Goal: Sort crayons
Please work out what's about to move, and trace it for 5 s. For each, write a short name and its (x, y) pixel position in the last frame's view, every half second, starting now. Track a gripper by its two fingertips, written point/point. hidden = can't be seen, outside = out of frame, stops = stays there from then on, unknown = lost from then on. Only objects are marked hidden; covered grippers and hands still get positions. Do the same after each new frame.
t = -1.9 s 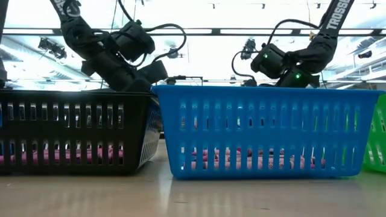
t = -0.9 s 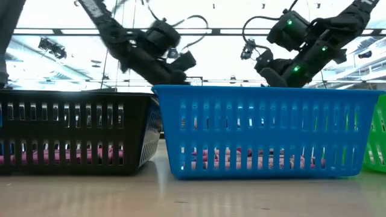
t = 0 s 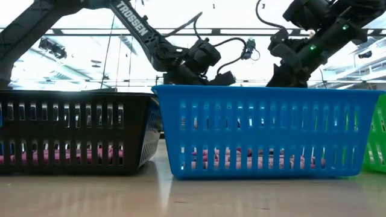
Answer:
magenta crayon: hidden hidden hidden hidden hidden hidden hidden (188, 80) (156, 81) (107, 83) hidden
robot's left gripper: (238, 127)/(241, 128) (241, 122)/(244, 124) (251, 134)/(254, 136) (244, 146)/(246, 148) (244, 147)/(245, 149) (244, 148)/(244, 148) (231, 130)/(231, 130) (212, 105)/(212, 105) (168, 61)/(167, 60) (107, 89)/(105, 88) (102, 111)/(94, 103)
robot's right gripper: (262, 97)/(262, 98) (260, 89)/(261, 90) (263, 83)/(263, 84) (265, 76)/(265, 77) (265, 75)/(266, 76) (265, 75)/(266, 76) (266, 74)/(266, 76) (271, 77)/(271, 78) (265, 78)/(265, 80) (260, 84)/(260, 85) (259, 84)/(259, 85)

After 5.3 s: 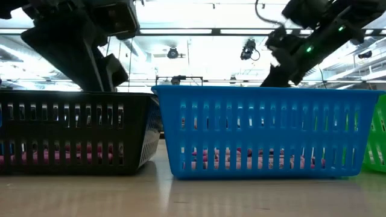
magenta crayon: (84, 148) (75, 149) stops
robot's left gripper: (109, 106)/(97, 94) (126, 67)/(113, 56) (136, 80)/(125, 73) (142, 83)/(133, 79) (138, 87)/(129, 83) (137, 89)/(127, 85) (143, 90)/(135, 87) (170, 90)/(169, 89) (177, 122)/(178, 123) (197, 124)/(197, 125) (200, 125)/(200, 127)
robot's right gripper: (257, 93)/(257, 93) (248, 120)/(249, 119) (247, 133)/(248, 133) (246, 140)/(250, 139) (250, 143)/(251, 143) (251, 138)/(251, 138) (247, 124)/(248, 124) (251, 124)/(252, 125) (248, 125)/(248, 125) (240, 120)/(241, 120) (235, 113)/(236, 114)

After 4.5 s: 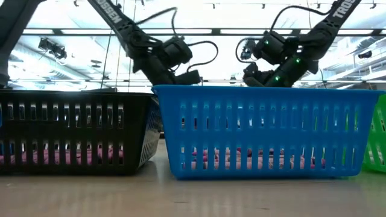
robot's left gripper: (197, 124)/(197, 125) (200, 125)/(200, 127) (197, 131)/(197, 133) (199, 132)/(200, 134) (198, 139)/(199, 141) (196, 141)/(197, 142) (194, 142)/(195, 143) (193, 142)/(194, 143) (192, 135)/(192, 136) (195, 136)/(195, 136) (206, 118)/(206, 119)
robot's right gripper: (240, 120)/(241, 120) (235, 113)/(236, 114) (234, 112)/(235, 112) (232, 110)/(233, 110) (229, 106)/(230, 107) (229, 107)/(230, 108) (230, 108)/(231, 109) (232, 110)/(233, 111) (232, 110)/(233, 111) (245, 113)/(246, 114) (261, 112)/(262, 113)

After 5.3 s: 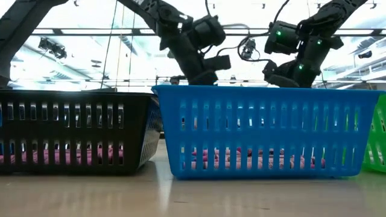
gray crayon: hidden hidden (305, 64) (337, 51) hidden hidden hidden hidden hidden hidden hidden
robot's left gripper: (219, 114)/(219, 115) (249, 97)/(249, 97) (291, 71)/(292, 70) (319, 68)/(321, 66) (379, 57)/(384, 54) (383, 99)/outside (365, 100)/(378, 96) (291, 88)/(292, 88) (259, 98)/(259, 98) (223, 106)/(223, 106) (211, 115)/(211, 115)
robot's right gripper: (277, 121)/(278, 122) (286, 123)/(288, 123) (286, 122)/(288, 121) (288, 123)/(289, 123) (286, 123)/(288, 122) (286, 123)/(288, 123) (286, 123)/(288, 123) (285, 122)/(287, 122) (284, 122)/(285, 122) (281, 121)/(282, 121) (275, 118)/(277, 118)

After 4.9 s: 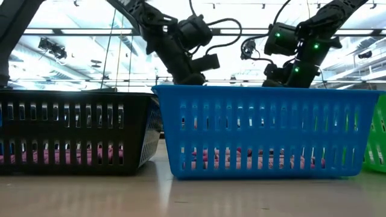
robot's left gripper: (212, 115)/(212, 115) (204, 116)/(204, 116) (210, 121)/(211, 121) (208, 130)/(208, 131) (213, 133)/(214, 135) (209, 135)/(210, 136) (212, 128)/(213, 129) (201, 118)/(201, 118) (197, 103)/(197, 103) (189, 112)/(189, 111) (187, 113)/(187, 113)
robot's right gripper: (278, 120)/(279, 120) (268, 114)/(270, 114) (266, 114)/(267, 114) (265, 113)/(267, 114) (265, 113)/(266, 113) (268, 100)/(270, 101) (260, 98)/(261, 99) (254, 120)/(255, 120) (249, 129)/(252, 128) (252, 139)/(254, 138) (257, 143)/(258, 142)

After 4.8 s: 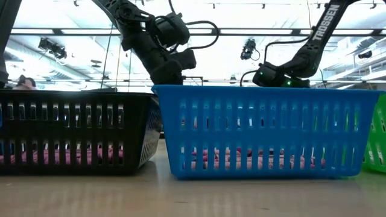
robot's left gripper: (189, 112)/(189, 112) (195, 112)/(196, 111) (200, 110)/(202, 110) (212, 108)/(215, 111) (212, 114)/(215, 115) (226, 133)/(232, 135) (226, 146)/(230, 149) (227, 151)/(228, 151) (222, 138)/(223, 138) (204, 127)/(204, 127) (171, 83)/(171, 83)
robot's right gripper: (254, 141)/(256, 140) (259, 142)/(259, 142) (247, 121)/(247, 121) (233, 108)/(233, 108) (237, 113)/(238, 113) (243, 112)/(243, 113) (246, 99)/(247, 100) (255, 102)/(256, 102) (263, 106)/(264, 107) (264, 100)/(265, 101) (263, 97)/(264, 98)

